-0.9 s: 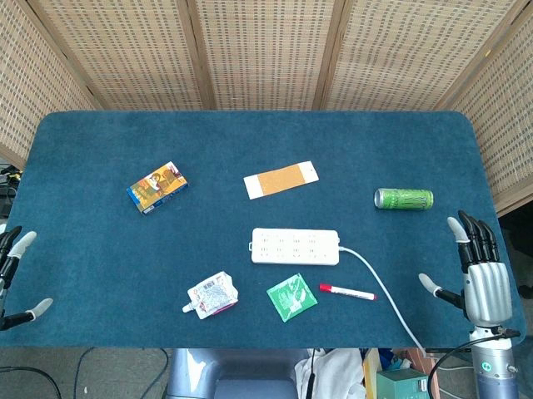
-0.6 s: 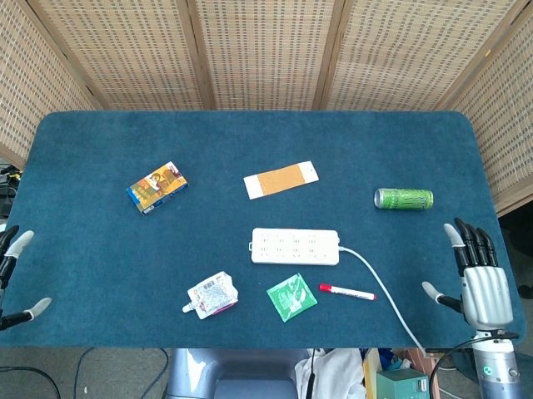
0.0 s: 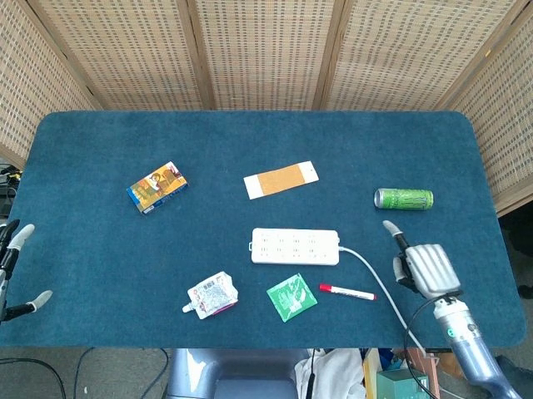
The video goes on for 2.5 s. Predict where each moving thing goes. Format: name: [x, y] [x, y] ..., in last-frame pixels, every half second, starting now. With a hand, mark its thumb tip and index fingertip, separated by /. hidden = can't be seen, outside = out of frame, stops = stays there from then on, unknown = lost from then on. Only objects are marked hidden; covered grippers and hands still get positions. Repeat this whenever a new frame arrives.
right robot hand: [396, 260]/[386, 223] [354, 254]/[339, 238] [345, 257]/[330, 243] [343, 257]/[328, 244] [339, 255]/[325, 242] [336, 252]/[322, 238]

